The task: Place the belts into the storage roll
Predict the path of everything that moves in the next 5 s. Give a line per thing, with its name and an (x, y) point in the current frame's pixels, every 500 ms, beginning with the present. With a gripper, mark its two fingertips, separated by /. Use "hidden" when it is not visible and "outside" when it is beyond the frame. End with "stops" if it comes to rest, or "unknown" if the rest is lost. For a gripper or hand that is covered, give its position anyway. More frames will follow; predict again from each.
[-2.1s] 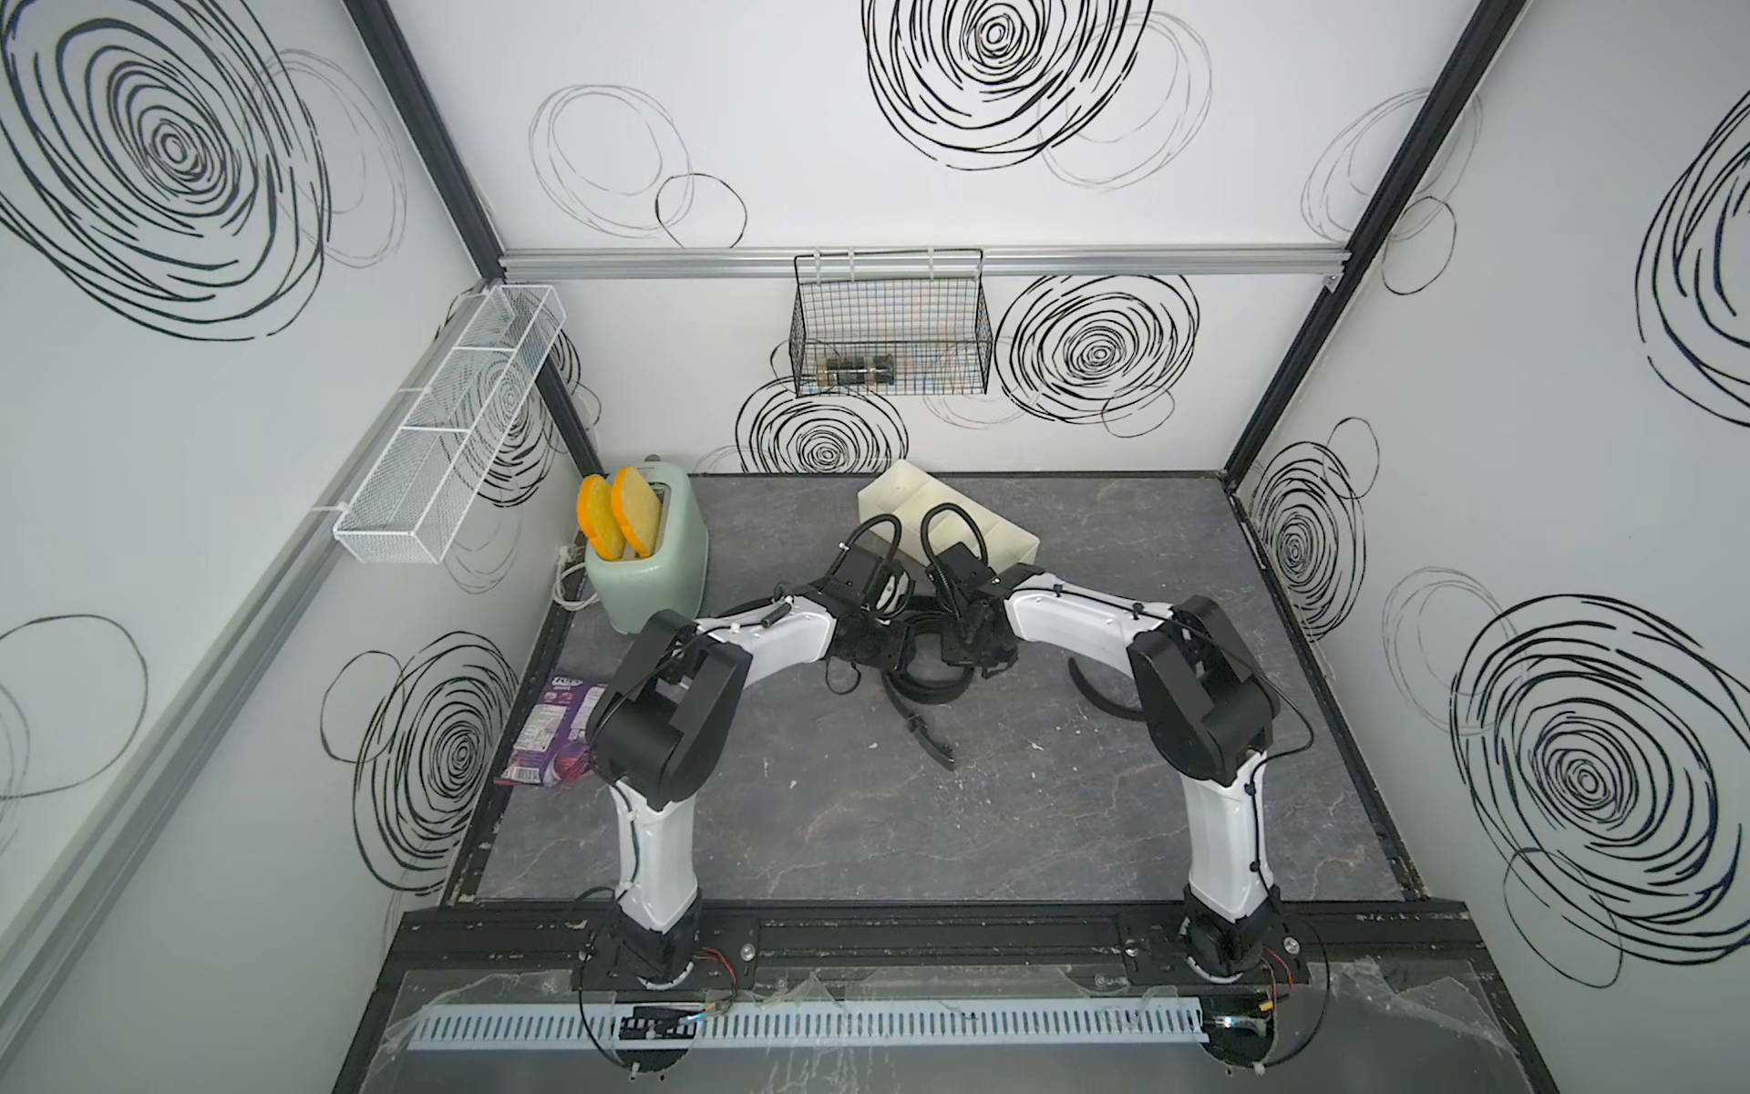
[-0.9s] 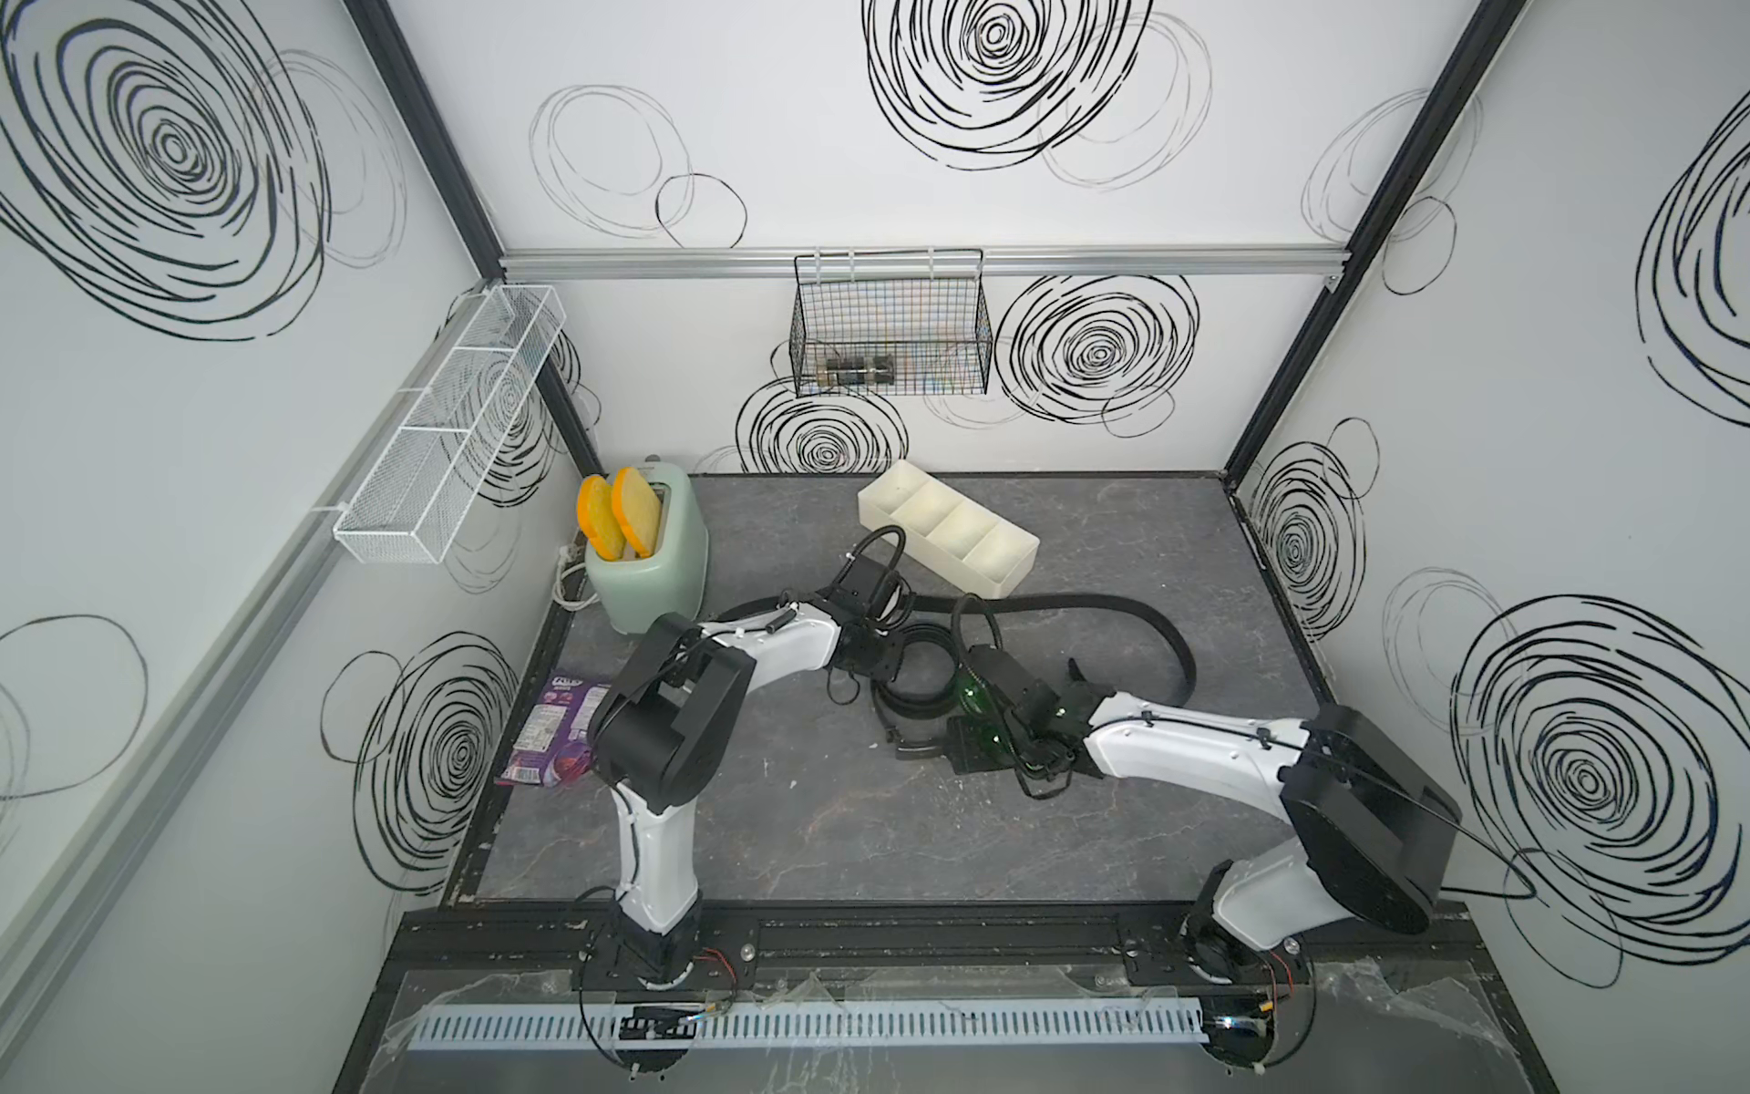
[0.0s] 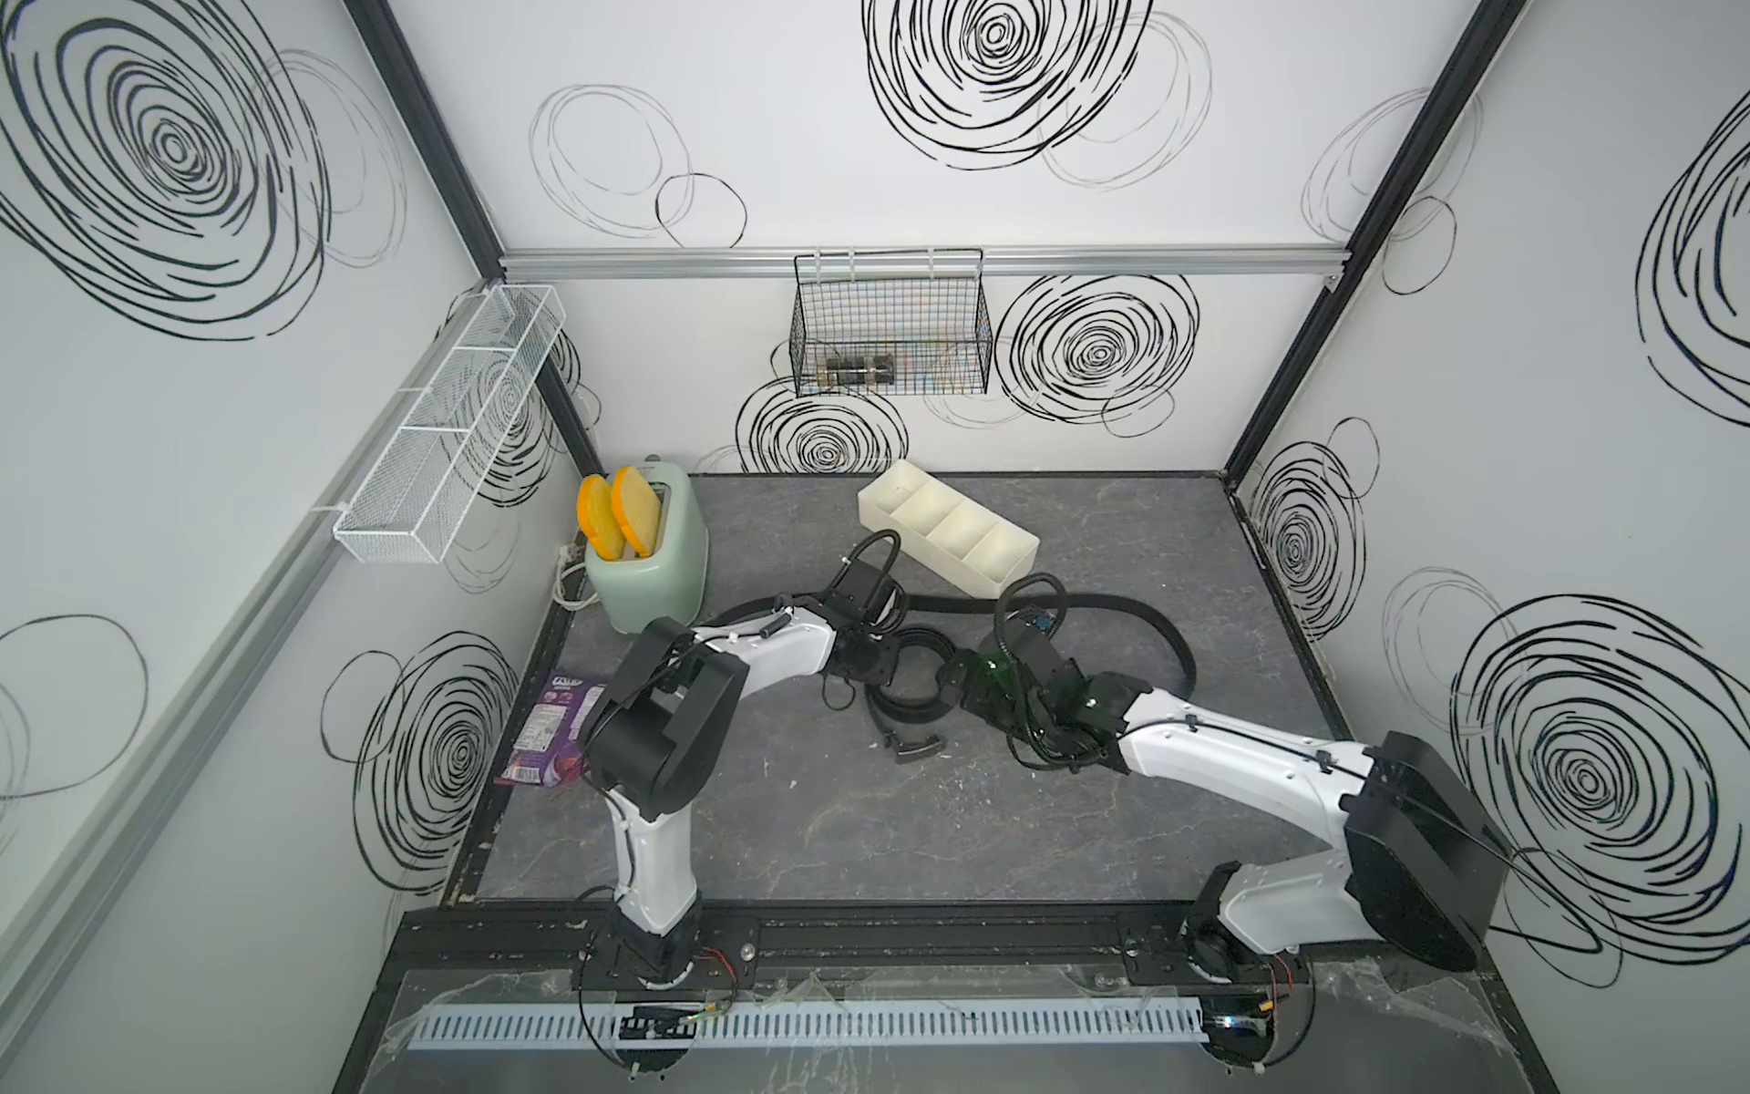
right gripper: (946, 676)/(949, 703) (913, 711)/(924, 747) (916, 711)/(927, 747) (910, 725)/(923, 754) (904, 740)/(917, 762) (909, 739)/(920, 759) (932, 741)/(941, 758) (957, 743)/(964, 758) (978, 745)/(983, 759) (987, 742)/(993, 755) (996, 706)/(1002, 724)

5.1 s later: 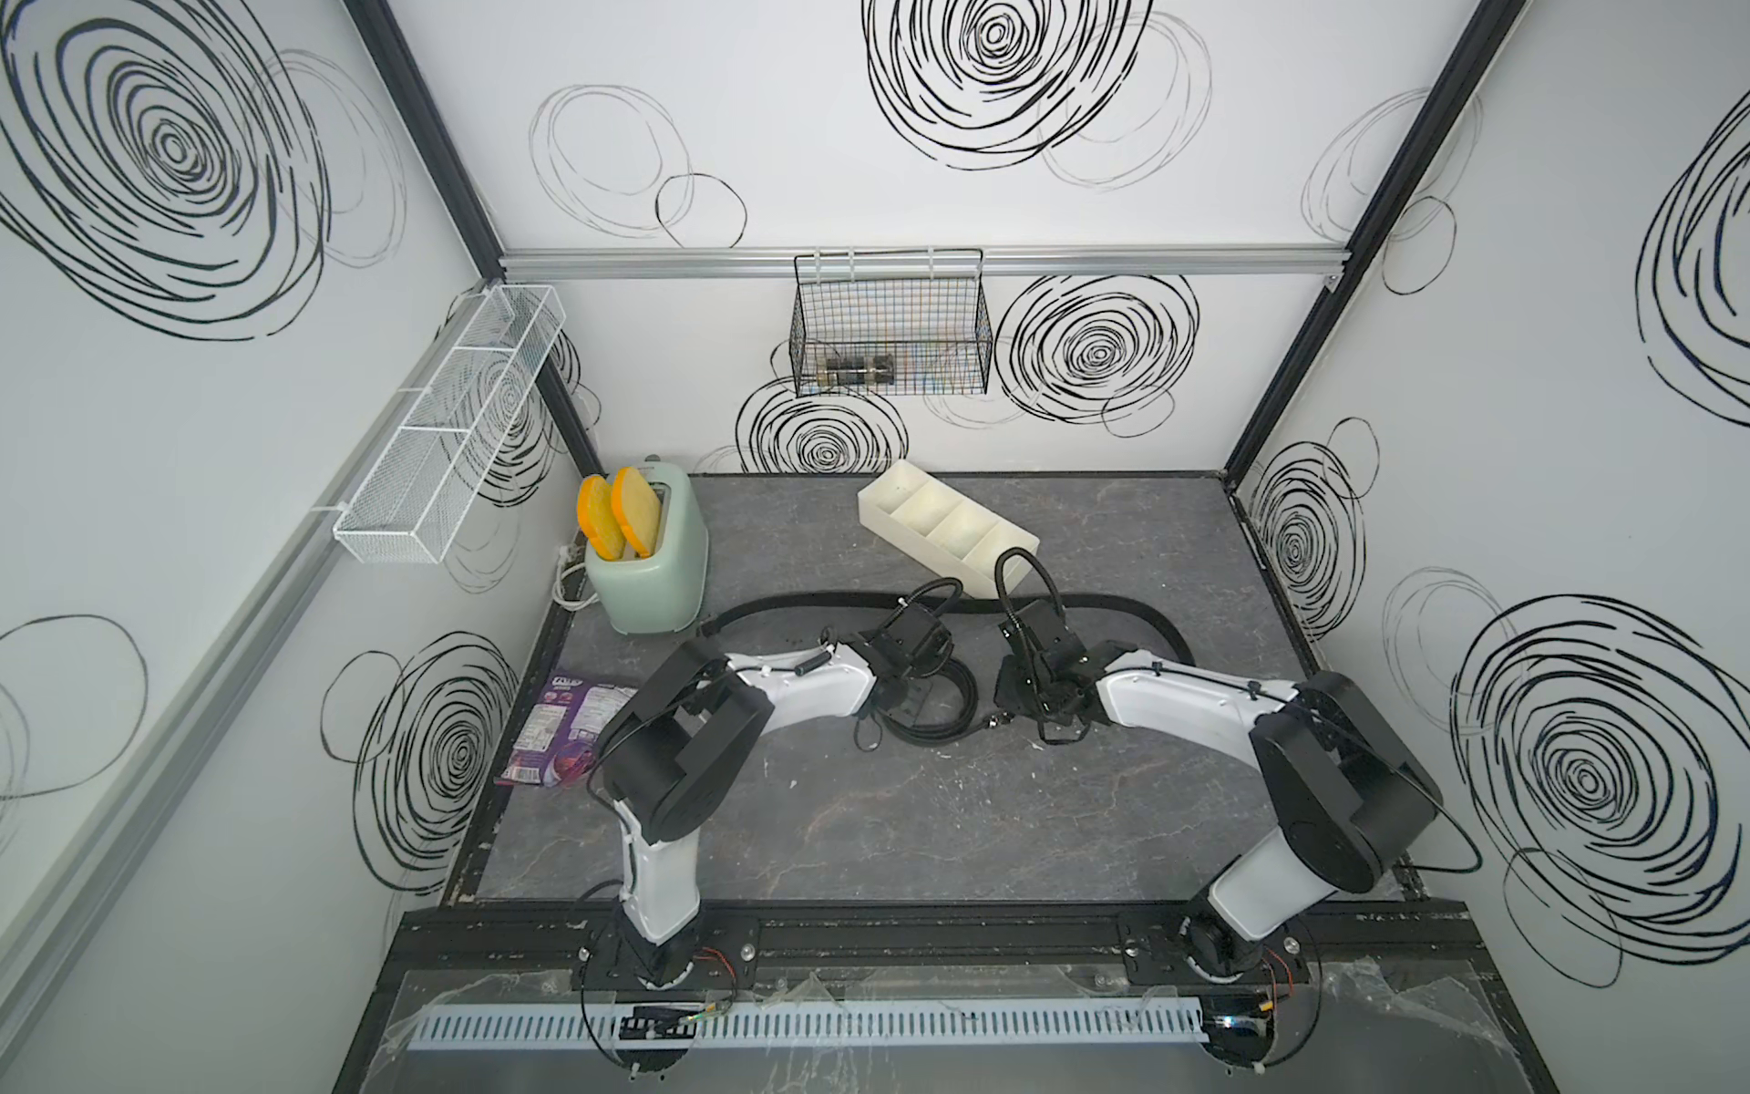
right gripper: (998, 697)/(1003, 717) (1003, 632)/(1009, 662) (989, 721)/(1016, 751) (968, 785)/(998, 815) (946, 779)/(974, 810) (911, 747)/(932, 777) (903, 735)/(923, 766) (895, 725)/(913, 758) (896, 725)/(913, 758) (909, 734)/(930, 767) (927, 748)/(951, 780)

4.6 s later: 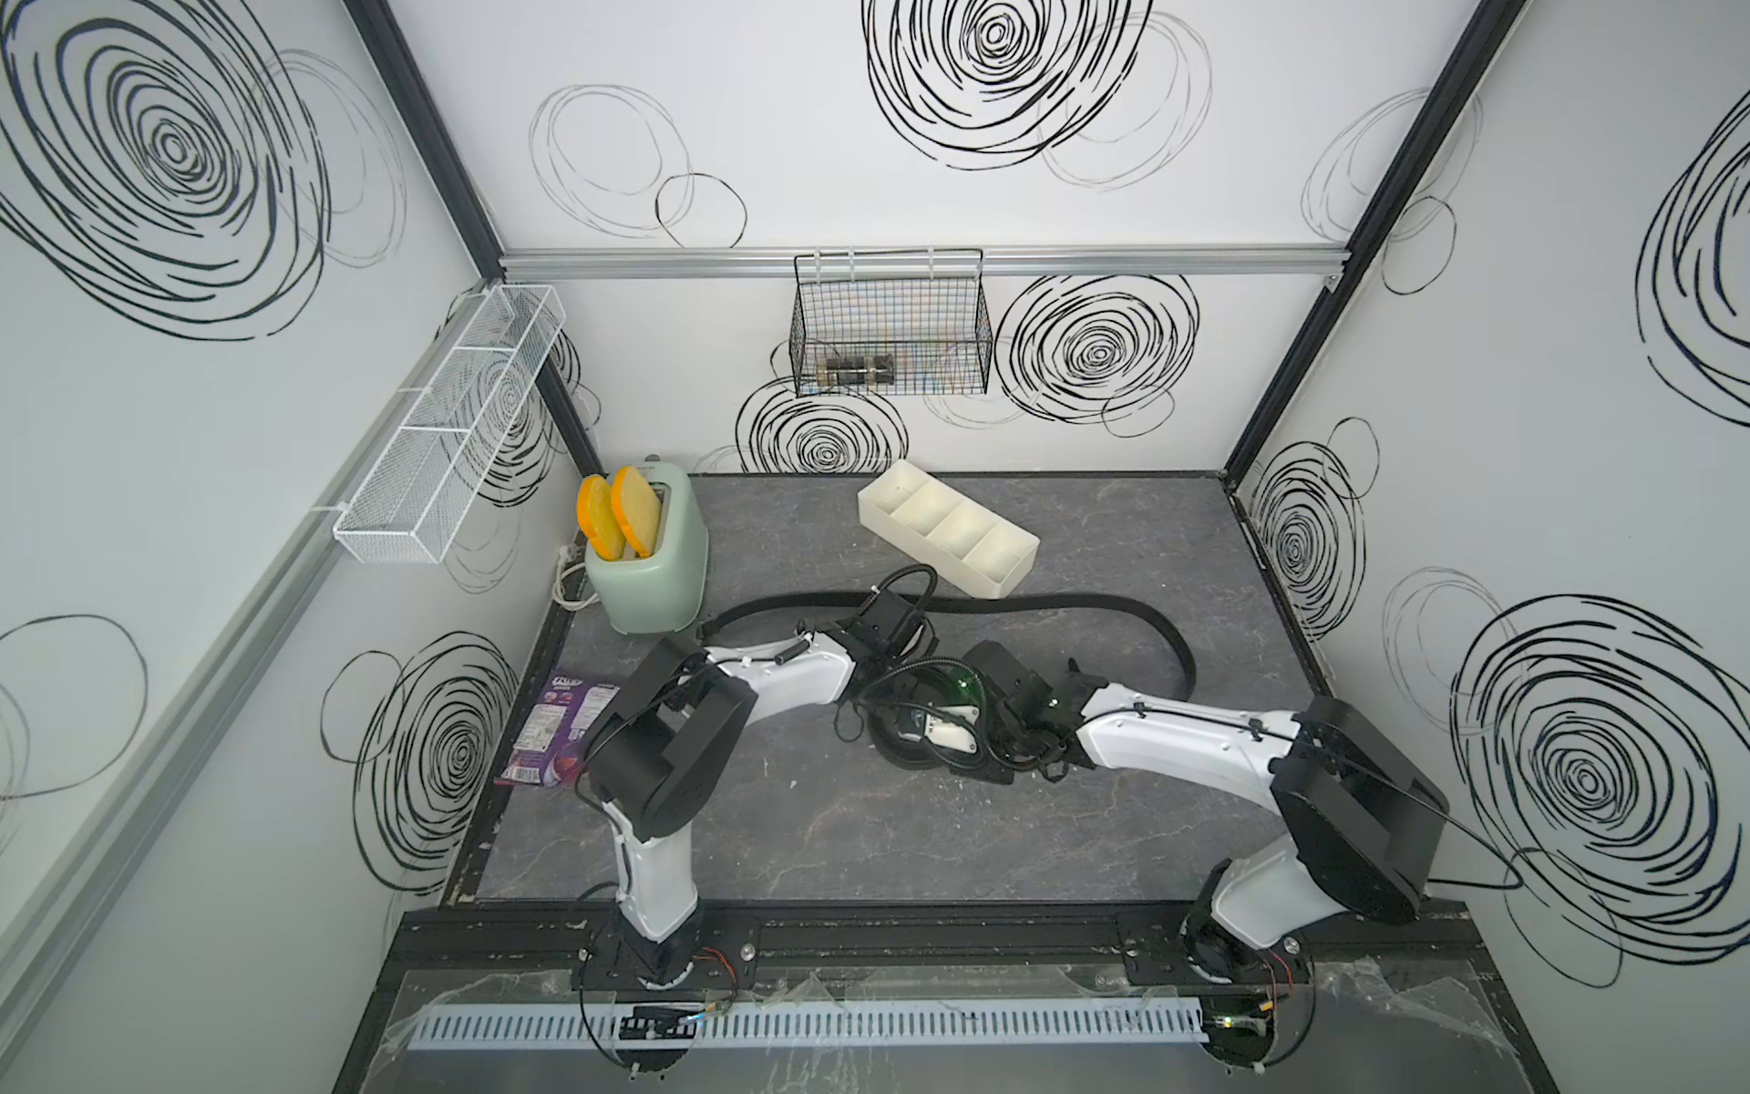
coiled black belt: (916, 719) (916, 722) (916, 722) (916, 722) (916, 722) (916, 721) (925, 706) (977, 629) (1063, 519) (1045, 490) (1020, 495)
left gripper: (902, 686)/(889, 697) (902, 686)/(889, 697) (902, 686)/(889, 697) (902, 686)/(889, 697) (902, 686)/(889, 697) (905, 683)/(888, 695) (905, 649)/(883, 671) (869, 582)/(869, 615) (852, 619)/(852, 652) stops
right gripper: (911, 736)/(932, 769) (930, 749)/(954, 782) (908, 743)/(930, 776) (893, 738)/(912, 771) (888, 738)/(907, 769) (886, 740)/(901, 766) (907, 737)/(919, 754) (961, 675)/(976, 684) (1020, 566)/(1032, 576) (1010, 534)/(1020, 547) (993, 539)/(1003, 553)

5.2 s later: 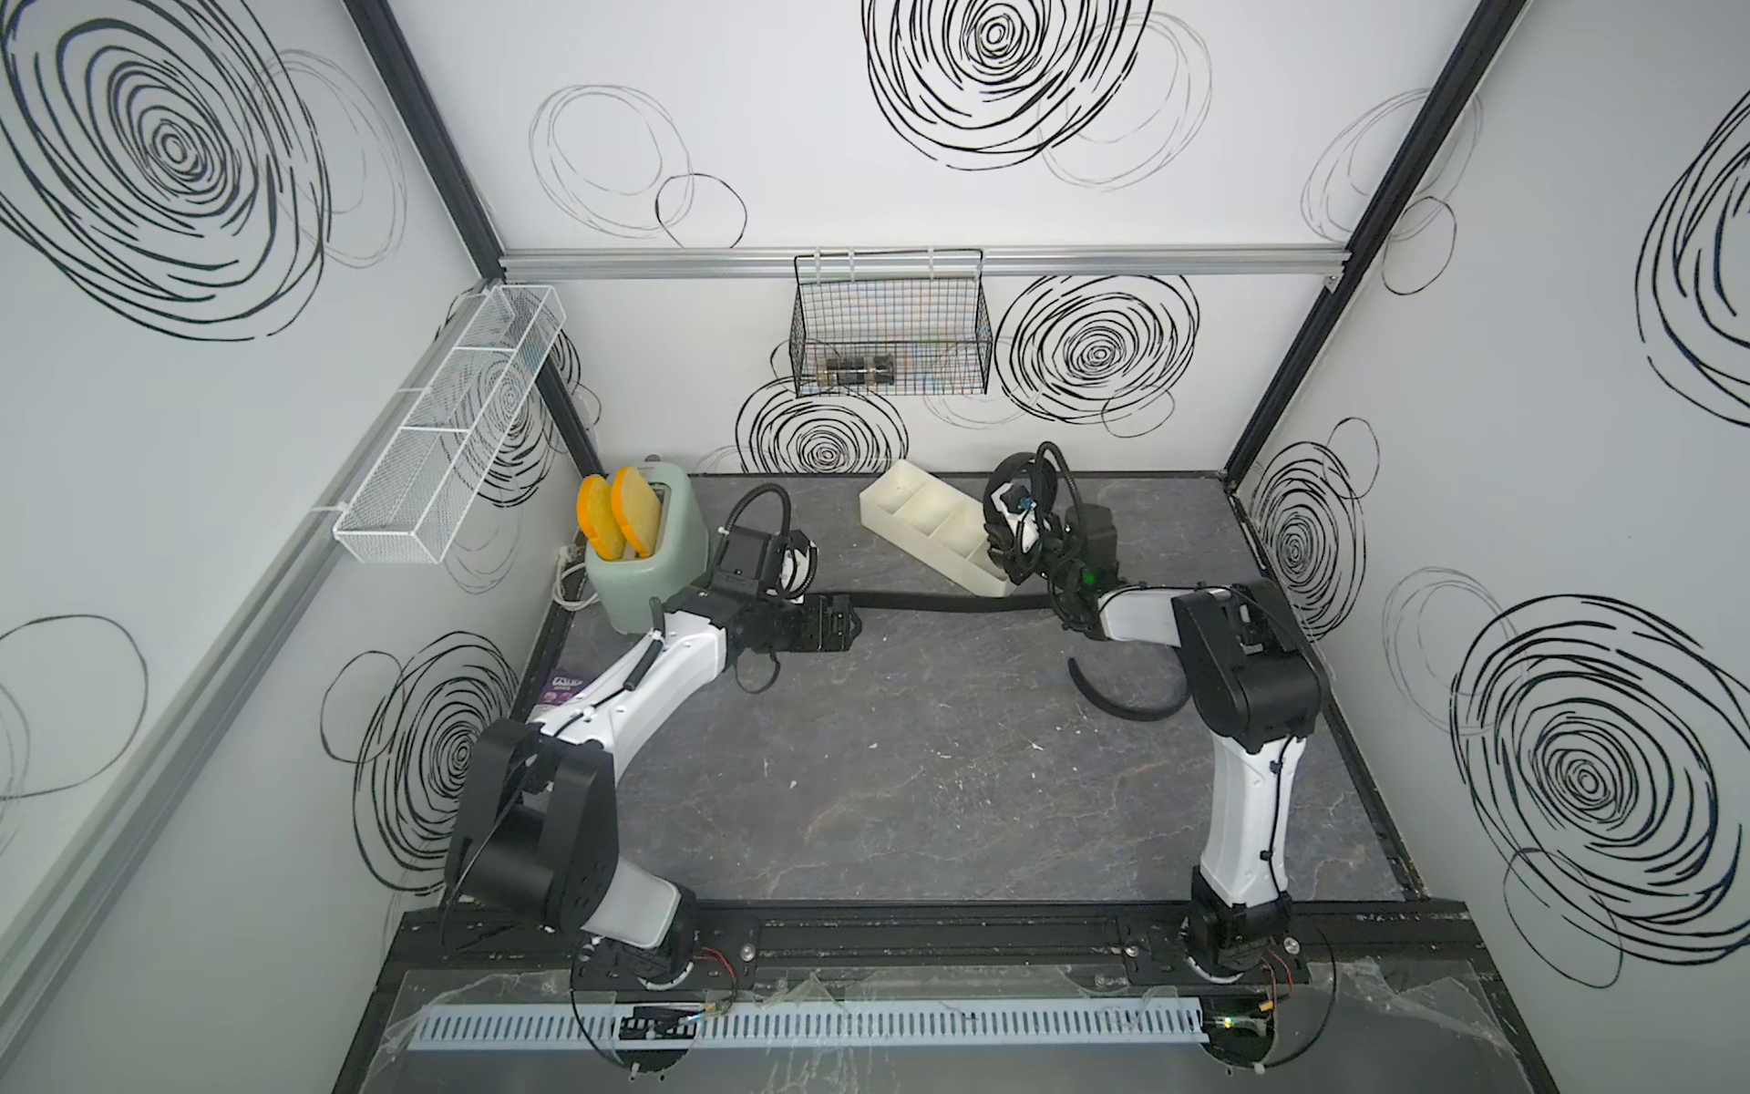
coiled black belt: (1020, 501) (993, 528) (984, 542) (984, 542) (986, 542) (988, 544) (992, 547) (1006, 550) (1028, 561) (1035, 563) (1042, 567)
cream divided storage box: (946, 528) (942, 534) (938, 547) (938, 547) (938, 547) (941, 547) (945, 548) (954, 550) (962, 552) stops
left gripper: (856, 610)/(856, 643) (910, 516)/(910, 548) (978, 504)/(975, 531) (985, 506)/(979, 533) (988, 506)/(983, 533) (993, 511)/(986, 536) (996, 517)/(988, 539) (1010, 525)/(1001, 547) (1046, 547)/(1033, 569) (1051, 555)/(1035, 581) (1063, 564)/(1044, 596)
right gripper: (993, 544)/(1003, 558) (980, 569)/(992, 583) (976, 580)/(987, 593) (976, 580)/(987, 593) (976, 580)/(987, 593) (986, 570)/(997, 593) (1014, 548)/(1024, 583) (1093, 499)/(1098, 540) (1100, 508)/(1104, 549) stops

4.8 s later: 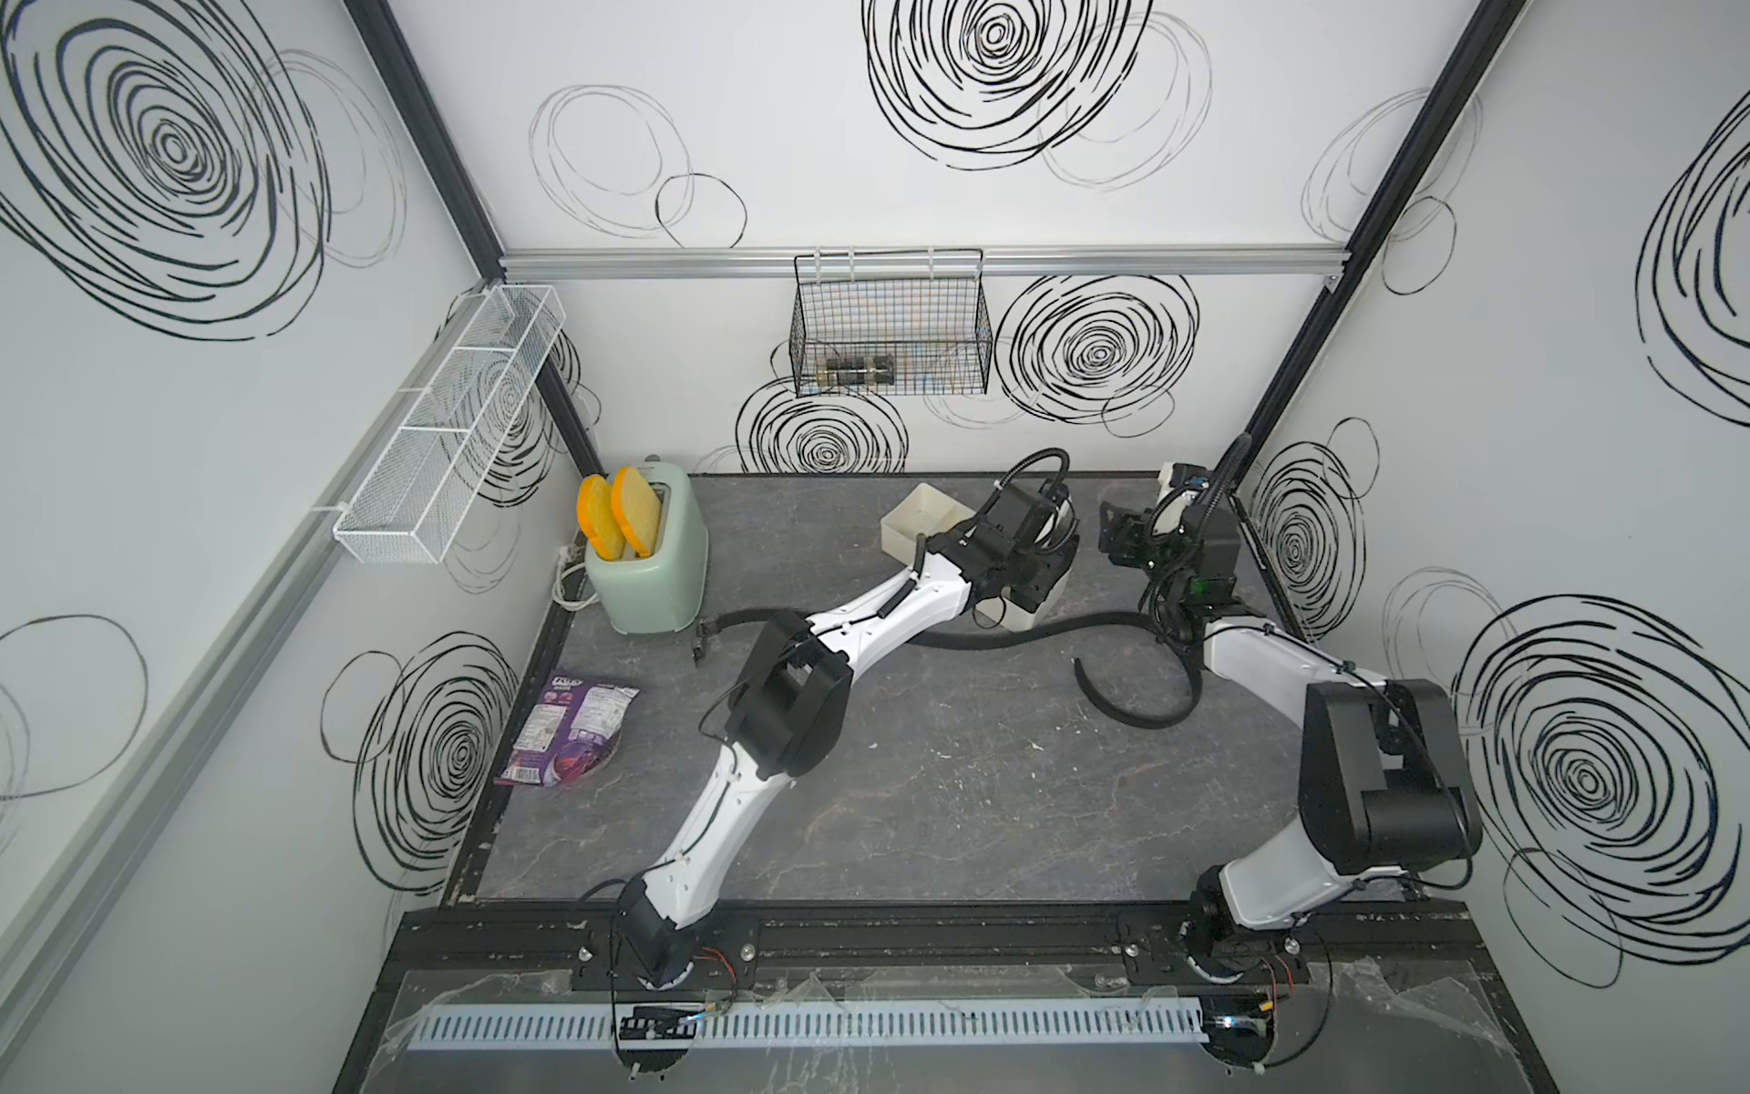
long black belt: (1001, 643) (1001, 645) (1001, 645) (1001, 645) (1001, 645) (1001, 645) (1001, 645) (1000, 646) (990, 656) (966, 678) (951, 684)
left gripper: (1058, 563)/(1039, 593) (1072, 566)/(1053, 602) (965, 501)/(951, 539) (878, 586)/(875, 622) (865, 583)/(862, 618) (857, 570)/(854, 603) (858, 566)/(855, 599) (850, 567)/(848, 597) (850, 618)/(847, 650) (870, 667)/(862, 698) (865, 684)/(854, 716)
right gripper: (1105, 511)/(1107, 555) (1107, 498)/(1105, 539) (1165, 479)/(1157, 517) (1143, 585)/(1137, 624) (1107, 647)/(1115, 684) (1083, 666)/(1097, 698) (1077, 674)/(1088, 701) (1076, 687)/(1084, 715) (1051, 698)/(1056, 728) (1001, 678)/(1005, 713) (978, 634)/(981, 672)

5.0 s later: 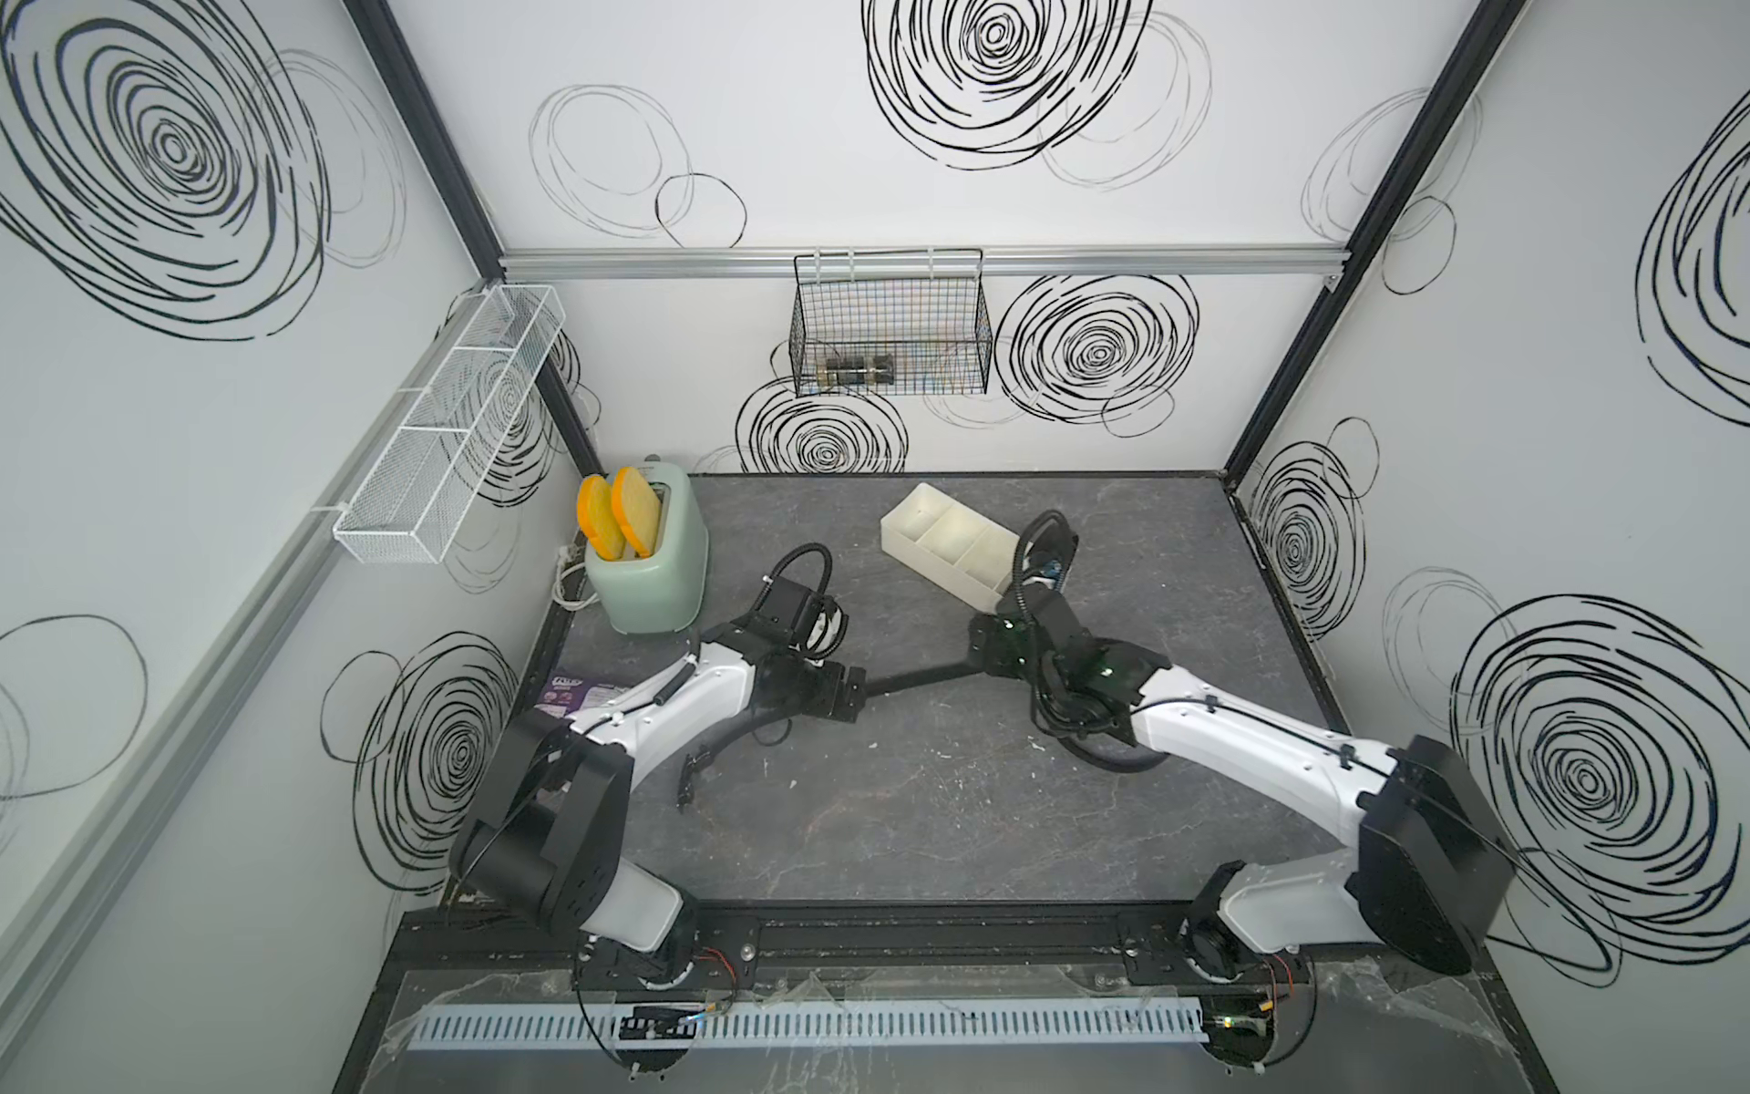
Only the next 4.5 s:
long black belt: (951, 684) (951, 684) (951, 689) (941, 689) (934, 689) (930, 689) (921, 683) (914, 673) stops
left gripper: (864, 684)/(853, 717) (878, 681)/(864, 714) (870, 667)/(853, 700) (858, 676)/(843, 709) (847, 680)/(833, 712) (837, 678)/(824, 709) (834, 677)/(821, 705) (829, 673)/(815, 698) (818, 680)/(805, 703) (825, 694)/(814, 716)
right gripper: (974, 629)/(976, 667) (1036, 706)/(1045, 736) (1012, 711)/(1017, 741) (996, 709)/(1014, 739) (980, 725)/(1009, 757) (964, 766)/(1004, 804) (973, 746)/(1013, 781) (986, 736)/(1022, 772) (974, 723)/(987, 751) (933, 691)/(946, 721)

